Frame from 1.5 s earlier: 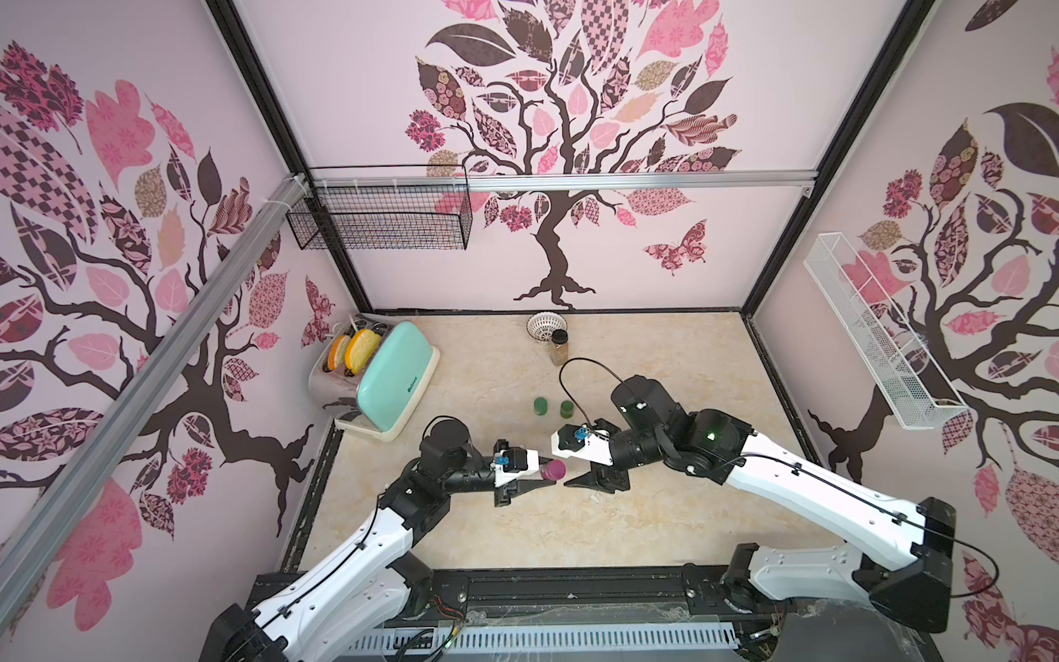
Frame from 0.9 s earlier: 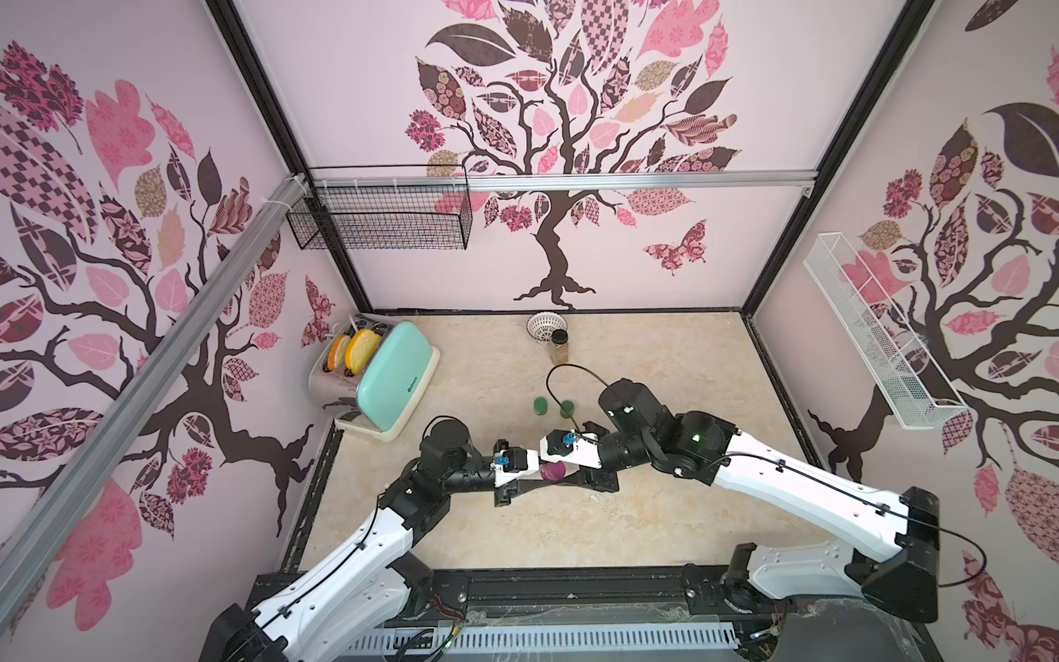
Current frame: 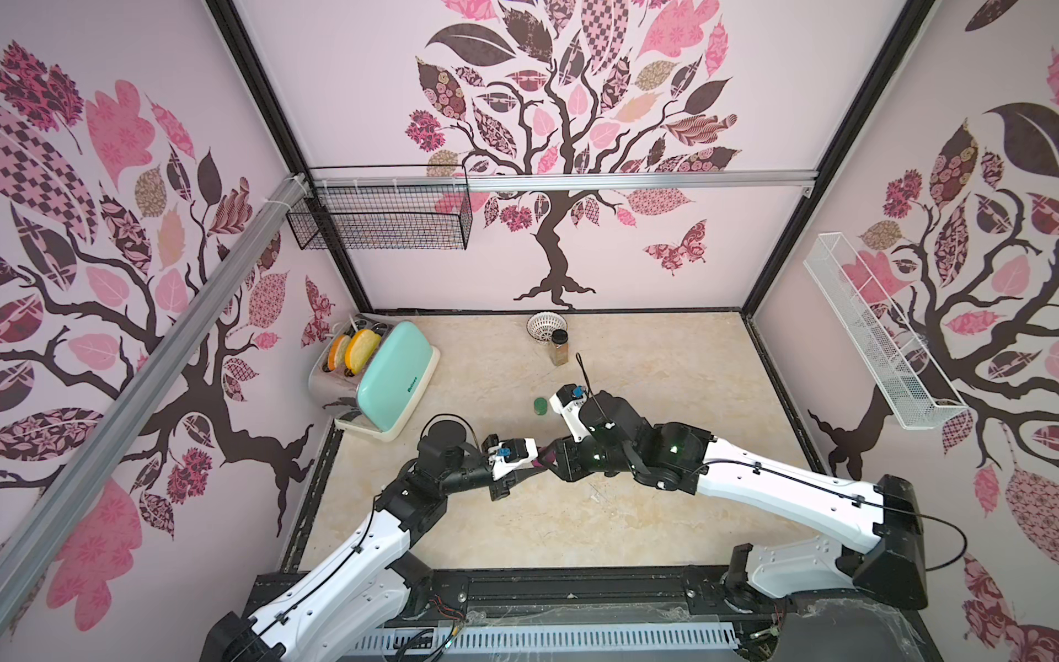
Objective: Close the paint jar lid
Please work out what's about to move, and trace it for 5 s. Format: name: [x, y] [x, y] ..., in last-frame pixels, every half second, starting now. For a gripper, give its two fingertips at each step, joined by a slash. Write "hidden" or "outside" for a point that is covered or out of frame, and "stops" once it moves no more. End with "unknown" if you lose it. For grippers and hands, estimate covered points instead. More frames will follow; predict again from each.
robot's right gripper: [538, 458]/[549, 454] [534, 453]/[545, 459] [550, 450]/[579, 435] [565, 491]/[570, 452] [553, 483]/[556, 453] [553, 471]/[554, 456] [541, 458]/[551, 450] [532, 452]/[544, 455] [555, 432]/[572, 418] [555, 474]/[559, 445] [554, 477]/[555, 457]

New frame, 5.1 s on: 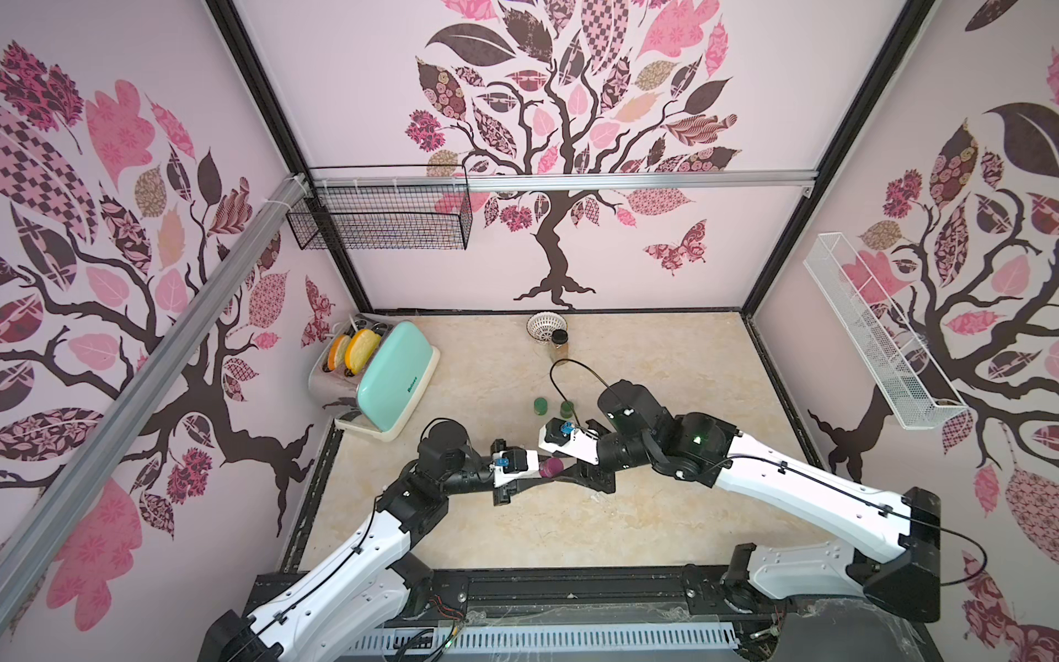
magenta paint jar: [551, 468] [550, 468] [549, 470] [548, 470] [549, 467] [548, 467] [548, 465] [562, 439] hidden hidden hidden
robot's left gripper: [551, 460]/[553, 477] [551, 461]/[553, 478] [548, 464]/[550, 480] [545, 465]/[548, 481] [549, 459]/[551, 476] [549, 459]/[551, 476] [549, 459]/[551, 475] [546, 442]/[553, 482] [541, 431]/[553, 483] stops
robot's right gripper: [553, 479]/[554, 458] [553, 478]/[554, 462] [546, 478]/[551, 465] [540, 470]/[550, 464] [556, 450]/[576, 449] [544, 458]/[563, 461] [542, 464]/[556, 466] [552, 444]/[566, 445] [593, 414]/[605, 417] [589, 412]/[600, 414] [585, 402]/[604, 407]

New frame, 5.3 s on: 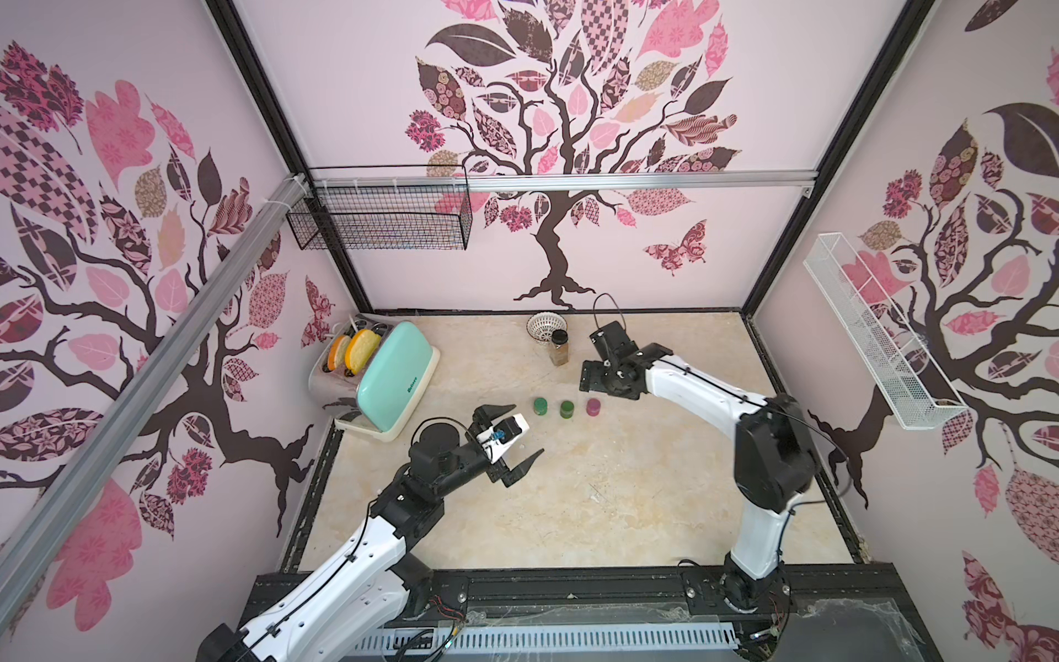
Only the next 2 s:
robot's left gripper: [515, 406]/[542, 448] [417, 394]/[460, 398] [407, 406]/[447, 401] [414, 397]/[453, 395] [414, 395]/[452, 394]
robot's right gripper: [586, 380]/[620, 386] [680, 391]/[722, 403] [689, 405]/[730, 413] [682, 394]/[721, 399] [679, 391]/[717, 395]

